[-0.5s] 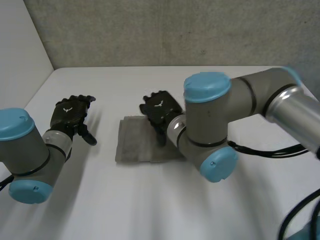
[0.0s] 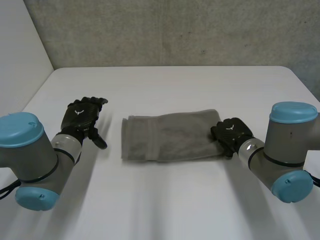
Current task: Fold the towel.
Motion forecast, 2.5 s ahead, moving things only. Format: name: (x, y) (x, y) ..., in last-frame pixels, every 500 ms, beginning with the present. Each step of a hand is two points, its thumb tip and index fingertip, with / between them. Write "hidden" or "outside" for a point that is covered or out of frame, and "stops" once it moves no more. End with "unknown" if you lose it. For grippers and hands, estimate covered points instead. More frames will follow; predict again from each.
gray towel: (173, 136) (157, 133) (158, 142) (159, 142) (160, 144) (162, 144)
left hand: (105, 147)/(106, 101) (102, 127)/(102, 79) (117, 128)/(120, 79) (146, 142)/(151, 94) (152, 152)/(156, 106) (145, 163)/(150, 120)
right hand: (225, 153)/(214, 137) (146, 127)/(137, 116) (171, 146)/(153, 111) (185, 148)/(173, 117) (192, 146)/(180, 115) (198, 128)/(187, 94)

